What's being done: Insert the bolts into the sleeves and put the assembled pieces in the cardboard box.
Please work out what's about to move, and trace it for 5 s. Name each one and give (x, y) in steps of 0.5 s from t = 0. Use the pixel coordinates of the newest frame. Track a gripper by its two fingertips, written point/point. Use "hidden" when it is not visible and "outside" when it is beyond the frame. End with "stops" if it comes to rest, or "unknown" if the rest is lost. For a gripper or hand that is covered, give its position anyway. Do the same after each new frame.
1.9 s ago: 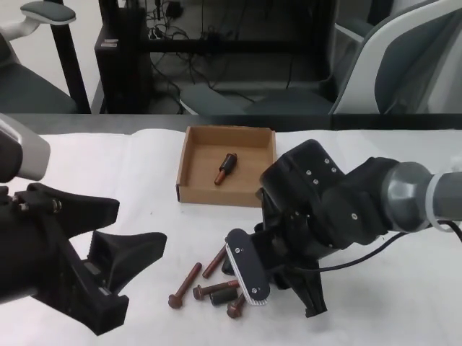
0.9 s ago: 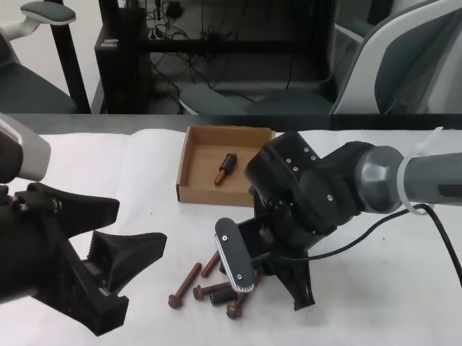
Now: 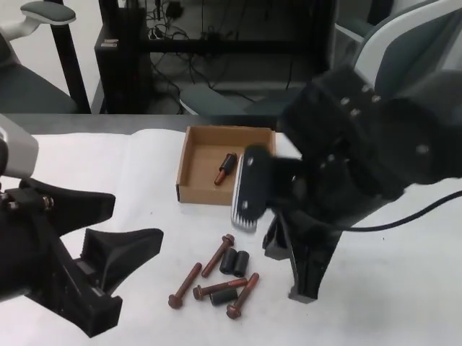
black sleeve: (272, 239) (279, 247) (285, 254) (316, 228) (340, 207) stops
robot's left gripper: (108, 206)/(152, 242) (116, 216)/(159, 252) (150, 251)/(185, 282) (167, 254)/(199, 280) (161, 256)/(184, 291) (164, 252)/(176, 294) (164, 267)/(198, 289) (169, 279)/(194, 293) (175, 268)/(198, 283) (173, 283)/(196, 298) (183, 289)/(189, 293)
robot's right gripper: (273, 253)/(275, 236) (261, 267)/(273, 248) (282, 265)/(298, 250) (330, 214)/(345, 203) (335, 209)/(350, 198) stops

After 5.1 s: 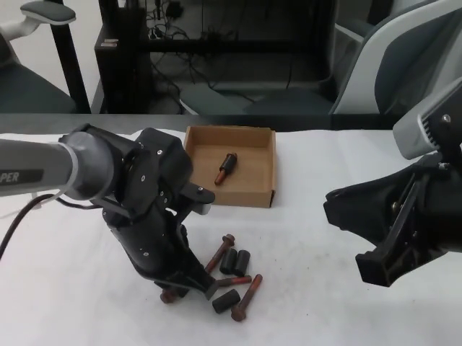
rusty bolt: (182, 283) (167, 275) (170, 249) (166, 271) (164, 289) stops
black sleeve: (339, 209) (339, 209) (339, 209) (328, 216) (319, 222) (319, 222) (319, 222) (319, 222) (319, 222) (321, 224) (321, 217)
robot's left gripper: (183, 289)/(189, 293) (167, 277)/(172, 283) (163, 248)/(165, 255) (193, 240)/(189, 248) (165, 289)/(156, 293) (166, 282)/(159, 285) (168, 285)/(161, 288) (185, 274)/(154, 289) (179, 230)/(152, 259) (177, 185)/(204, 203) (114, 246)/(154, 236)
robot's right gripper: (335, 210)/(349, 198) (335, 210)/(349, 198) (335, 210)/(349, 198) (326, 222)/(337, 204) (320, 231)/(328, 212) (319, 231)/(328, 212) (320, 231)/(328, 212) (320, 231)/(328, 212) (319, 230)/(329, 212) (318, 228)/(330, 213) (318, 217)/(329, 204)

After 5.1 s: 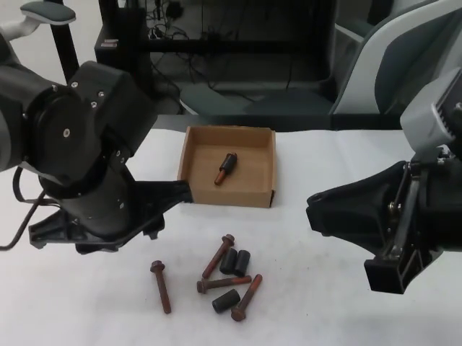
rusty bolt: (162, 286) (162, 286) (162, 286) (162, 286) (162, 286) (161, 288) (159, 270) (174, 219) (173, 174) (161, 135) (158, 121)
black sleeve: (320, 215) (320, 215) (320, 215) (320, 215) (320, 215) (320, 215) (320, 215) (322, 216) (283, 212) (219, 205) (197, 206)
robot's left gripper: (116, 244)/(155, 233) (119, 250)/(157, 237) (138, 279)/(173, 267) (136, 270)/(171, 258) (153, 295)/(187, 282) (160, 290)/(168, 288) (159, 271)/(167, 271) (170, 204)/(179, 203) (183, 149)/(190, 148) (160, 126)/(164, 124) (157, 139)/(161, 136)
robot's right gripper: (318, 217)/(329, 204) (318, 217)/(329, 204) (318, 217)/(329, 204) (318, 217)/(329, 204) (318, 217)/(329, 204) (318, 217)/(329, 204) (318, 217)/(329, 204) (318, 216)/(330, 205) (297, 227)/(310, 218) (210, 212)/(224, 204) (184, 188)/(198, 181)

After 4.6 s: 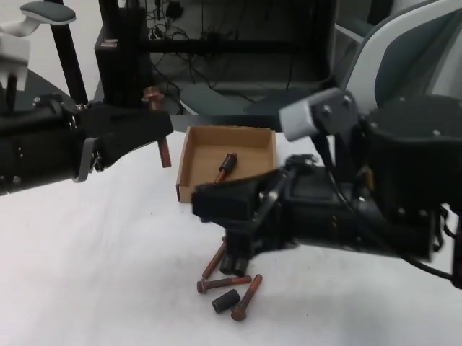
rusty bolt: (159, 127) (157, 120) (156, 112) (178, 145) (172, 138) (172, 119) (173, 120) (175, 122) (183, 125) stops
black sleeve: (206, 203) (194, 207) (183, 210) (181, 213) (186, 218) (189, 216) (188, 206) (187, 197) (189, 193) (190, 185) (187, 175)
robot's left gripper: (161, 128)/(165, 125) (155, 142)/(160, 139) (152, 110)/(158, 107) (177, 161)/(184, 159) (174, 120)/(182, 118) (174, 118)/(181, 116) (175, 119)/(182, 117) (180, 122)/(187, 120) (187, 126)/(196, 124) stops
robot's right gripper: (200, 205)/(213, 198) (184, 188)/(198, 181) (177, 209)/(190, 199) (175, 216)/(189, 205) (179, 226)/(192, 215) (182, 217)/(196, 208) (181, 200)/(196, 194) (180, 197)/(195, 192) (184, 192)/(199, 187) (184, 188)/(200, 184) (181, 173)/(197, 169)

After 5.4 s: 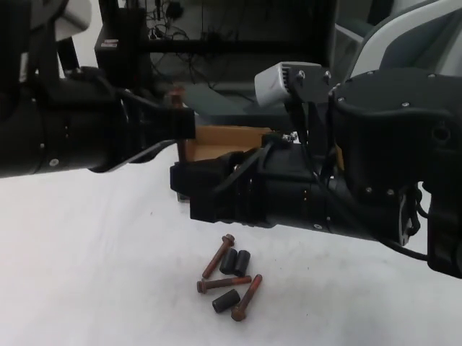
rusty bolt: (180, 128) (170, 123) (187, 115) (190, 114) (188, 125) (186, 125) (184, 125) (184, 134) (187, 156) (189, 178) (200, 181)
black sleeve: (183, 181) (191, 177) (190, 190) (191, 199) (188, 187) (188, 179) (187, 171) (187, 167) (187, 168) (188, 169) (199, 173)
robot's left gripper: (173, 124)/(182, 123) (171, 122)/(180, 121) (184, 110)/(194, 109) (188, 109)/(198, 110) (186, 120)/(196, 121) (178, 115)/(189, 116) (183, 116)/(193, 116) (183, 121)/(193, 121) (180, 137)/(190, 138) (172, 115)/(233, 121) (115, 80)/(180, 82)
robot's right gripper: (180, 177)/(196, 173) (184, 177)/(200, 173) (185, 185)/(201, 181) (185, 199)/(200, 193) (183, 185)/(199, 179) (184, 178)/(200, 173) (181, 166)/(197, 161) (182, 163)/(198, 157) (180, 168)/(196, 161) (181, 164)/(197, 158) (186, 173)/(202, 166)

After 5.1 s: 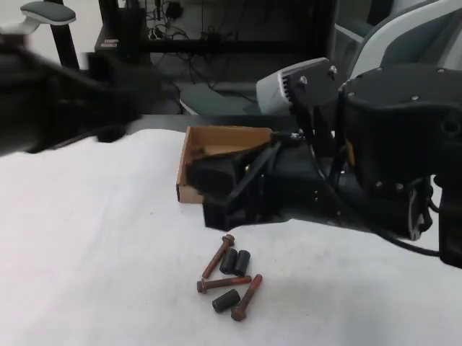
rusty bolt: (202, 180) (243, 146) (219, 158) (226, 164) (233, 170) (240, 177) stops
black sleeve: (201, 174) (242, 140) (219, 155) (225, 161) (232, 167) (239, 174) stops
robot's left gripper: (78, 81)/(144, 82) outside/(14, 135) outside/(11, 154) outside/(11, 154) outside/(11, 154) outside/(11, 154) outside/(24, 164) (10, 245)/(71, 264) (20, 215)/(61, 230) (20, 209)/(61, 224) (33, 215)/(71, 232)
robot's right gripper: (197, 173)/(213, 166) (235, 135)/(249, 133) (207, 155)/(219, 153) (233, 170)/(245, 168) (223, 172)/(261, 167) (227, 131)/(266, 121) (255, 162)/(300, 146) (323, 231)/(371, 206) (332, 250)/(379, 225) (312, 260)/(339, 255) (260, 296)/(279, 302)

